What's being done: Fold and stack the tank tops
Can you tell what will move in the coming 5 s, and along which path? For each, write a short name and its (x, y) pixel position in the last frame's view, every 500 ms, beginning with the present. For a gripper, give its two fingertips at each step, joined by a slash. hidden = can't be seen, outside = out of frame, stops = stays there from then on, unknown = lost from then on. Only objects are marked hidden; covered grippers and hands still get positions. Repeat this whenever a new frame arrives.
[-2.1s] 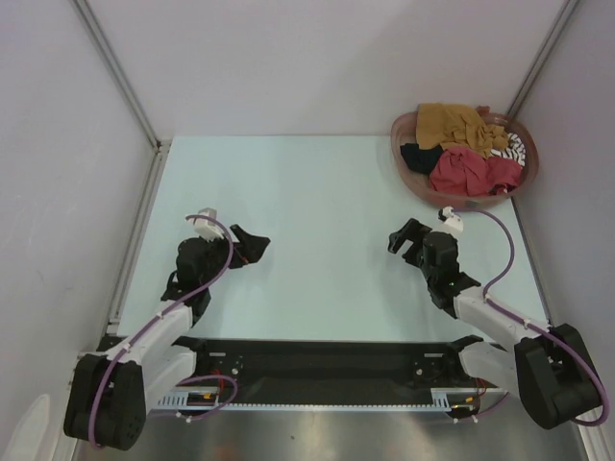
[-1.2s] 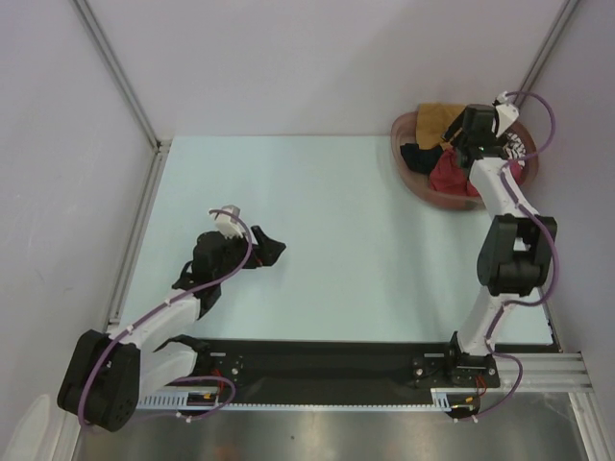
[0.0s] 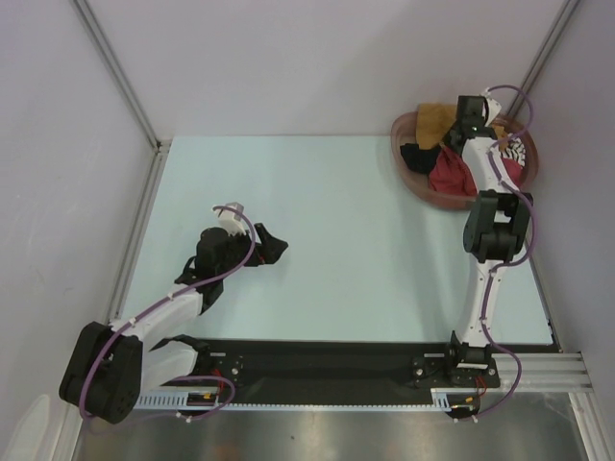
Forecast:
red tank top: (470, 171) (394, 166) (347, 216) (352, 250) (309, 273) (280, 288) (280, 288) (279, 288) (278, 288) (287, 287) (315, 287)
robot's left gripper: (262, 245)/(286, 243) (260, 243)/(284, 242) (247, 235)/(273, 232) (244, 239)/(271, 235) (243, 237)/(270, 233) (238, 241)/(266, 236) (226, 249)/(254, 239) (219, 250)/(245, 236) (223, 249)/(248, 236) (231, 246)/(256, 236) (242, 253)/(268, 245)
robot's right gripper: (452, 143)/(452, 143) (367, 74)/(367, 74) (360, 142)/(360, 142) (336, 222)/(336, 222) (316, 177)/(317, 177) (339, 232)/(357, 229) (291, 308)/(305, 296) (243, 347)/(259, 332) (257, 340)/(257, 340) (348, 278)/(348, 278) (410, 276)/(410, 276)

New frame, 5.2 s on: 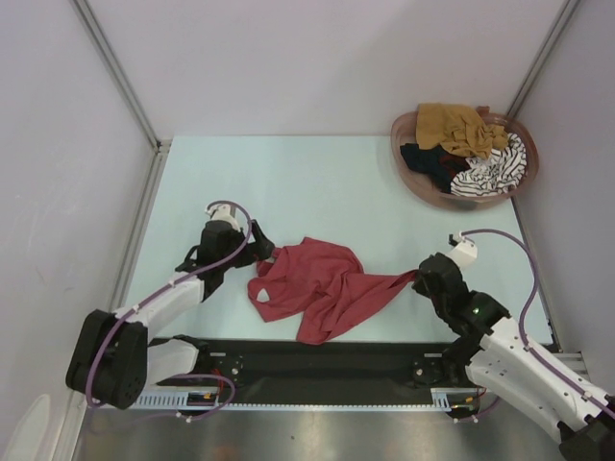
red tank top: (325, 287) (325, 287) (325, 287) (325, 287) (323, 277) (316, 233) (319, 229) (326, 251) (326, 251) (335, 238) (339, 244)
robot's left gripper: (246, 253)/(272, 245) (270, 253)/(289, 252) (258, 262)/(277, 261) (264, 278)/(272, 277) (260, 252)/(260, 252) (197, 163)/(197, 163) (216, 246)/(216, 246) (220, 251)/(241, 239) (241, 267)/(251, 261) (232, 243)/(232, 243) (228, 238)/(228, 238)
robot's right gripper: (419, 273)/(419, 273) (417, 270)/(417, 270) (417, 269)/(417, 269) (416, 269)/(416, 269) (414, 250)/(414, 250) (426, 149)/(426, 149) (411, 219)/(411, 219) (411, 205)/(411, 205) (408, 205)/(408, 205) (385, 212)/(385, 212) (394, 156)/(413, 165)

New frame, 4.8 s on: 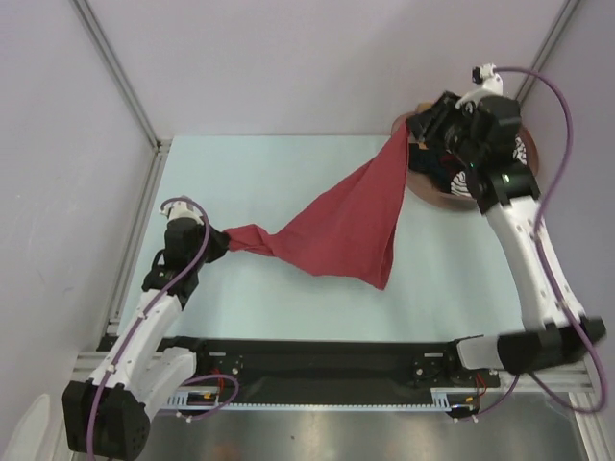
red tank top: (344, 225) (338, 247) (338, 247) (338, 247) (338, 247) (341, 243) (349, 240) (357, 244) (355, 244) stops
robot's left gripper: (227, 237)/(227, 237) (228, 236)/(228, 236) (230, 237)/(230, 237) (232, 239)/(232, 239) (232, 238)/(232, 238) (232, 238)/(232, 238) (251, 241)/(251, 241) (254, 239)/(274, 237) (294, 246)/(309, 244) (316, 245)/(327, 244) (325, 238)/(325, 238)
robot's right gripper: (406, 121)/(414, 123) (386, 208)/(400, 212) (378, 283)/(391, 284) (374, 288)/(385, 289) (371, 288)/(379, 289) (382, 252)/(382, 252) (435, 213)/(435, 213) (425, 235)/(425, 235) (423, 232)/(423, 232) stops

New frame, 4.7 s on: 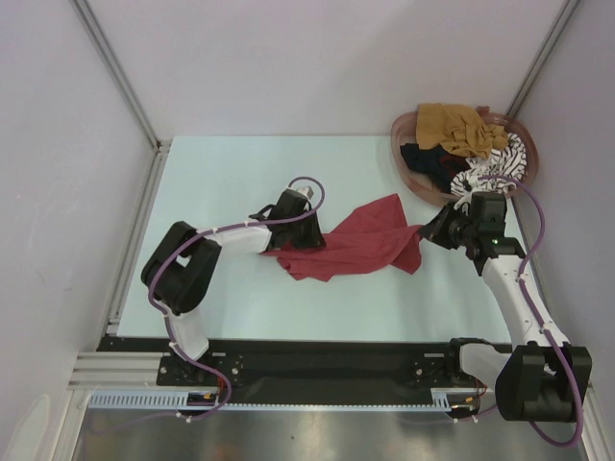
red tank top: (355, 244) (350, 241) (342, 235) (332, 227) (322, 242) (321, 270) (322, 268) (322, 260) (322, 260) (322, 255) (321, 244)
robot's left gripper: (320, 245)/(325, 244) (326, 223)/(326, 223) (292, 183)/(292, 183) (265, 170)/(265, 170) (210, 182)/(210, 182) (273, 220)/(273, 220) (281, 204)/(281, 204) (274, 201)/(284, 196) (283, 214)/(291, 211) (285, 208)/(285, 208) (274, 195)/(274, 195)
robot's right gripper: (420, 231)/(420, 231) (419, 231)/(419, 231) (421, 184)/(421, 184) (405, 173)/(405, 173) (439, 177)/(439, 177) (387, 210)/(387, 210) (379, 191)/(379, 191) (380, 189)/(380, 189) (381, 187)/(381, 187) (383, 186)/(383, 186) (384, 181)/(384, 181)

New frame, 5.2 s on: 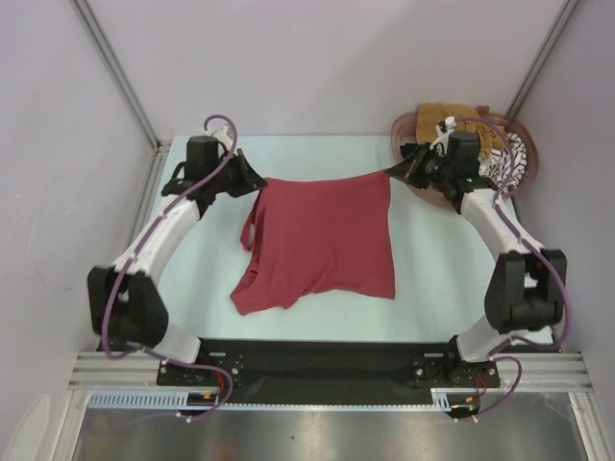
red tank top: (320, 238) (301, 238) (307, 260) (311, 270) (315, 258) (318, 246) (317, 247) (317, 247) (317, 247) (314, 245) (306, 242)
robot's left gripper: (266, 183)/(266, 183) (231, 205)/(231, 205) (215, 206)/(215, 206) (261, 214)/(261, 214) (273, 189)/(273, 189) (262, 184)/(282, 174) (236, 194)/(259, 183) (226, 234)/(247, 223) (239, 232)/(240, 232) (215, 208)/(215, 208) (195, 220)/(221, 204)
robot's right gripper: (389, 172)/(389, 172) (406, 202)/(406, 202) (418, 207)/(418, 207) (386, 211)/(386, 211) (378, 187)/(378, 187) (372, 160)/(381, 167) (377, 197)/(387, 202) (383, 268)/(396, 270) (386, 286)/(399, 289) (384, 297)/(388, 297) (388, 297)/(389, 297)

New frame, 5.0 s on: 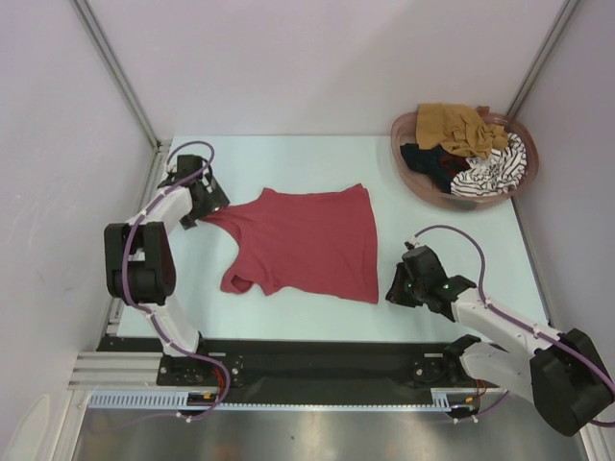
robot's left gripper: (196, 223)/(221, 208) (198, 248)/(223, 229) (219, 274)/(238, 254) (230, 290)/(246, 267) (242, 286)/(256, 264) (237, 284)/(252, 261) (226, 284)/(241, 260) (217, 273)/(228, 256) (213, 270)/(215, 266) (201, 256)/(202, 255) (203, 258)/(205, 257)
robot's right gripper: (387, 297)/(389, 297) (380, 297)/(386, 298) (376, 294)/(383, 295) (353, 282)/(361, 282) (353, 282)/(361, 282) (354, 282)/(361, 281) (360, 285)/(368, 285) (372, 294)/(382, 295) (378, 298)/(378, 298) (385, 294)/(385, 294) (366, 304)/(374, 304)

